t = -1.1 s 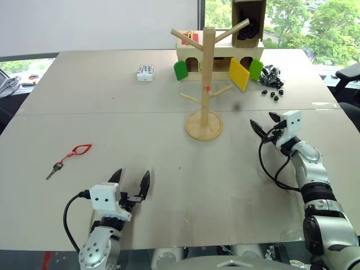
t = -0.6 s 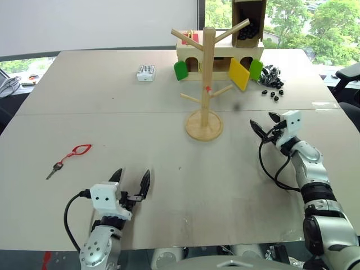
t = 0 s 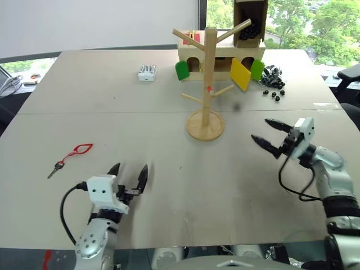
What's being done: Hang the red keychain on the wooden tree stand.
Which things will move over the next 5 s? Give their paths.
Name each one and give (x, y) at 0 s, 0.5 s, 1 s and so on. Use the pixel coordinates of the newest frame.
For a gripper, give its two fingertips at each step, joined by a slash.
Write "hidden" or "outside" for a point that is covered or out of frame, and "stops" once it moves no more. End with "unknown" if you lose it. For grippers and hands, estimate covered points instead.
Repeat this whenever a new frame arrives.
red keychain with key: (70, 157) (70, 157) (70, 157) (72, 156) (73, 154) (81, 151) (130, 126) (179, 103) (205, 97) (216, 99) (215, 98)
left gripper: (120, 163)/(147, 164) (89, 150)/(116, 150) (58, 138)/(85, 143) (63, 143)/(82, 146) (72, 149)/(82, 151) (83, 149)/(85, 150) (127, 126)/(130, 128) (174, 104)/(177, 106) (201, 98)/(204, 100) (211, 99)/(216, 103) (190, 97)/(205, 103)
right gripper: (251, 135)/(264, 119) (244, 181)/(244, 151) (241, 175)/(243, 147) (241, 170)/(245, 143) (242, 166)/(247, 140) (244, 163)/(249, 137) (258, 144)/(263, 113) (268, 128)/(273, 95) (270, 122)/(276, 91) (271, 121)/(278, 91) (269, 118)/(279, 91)

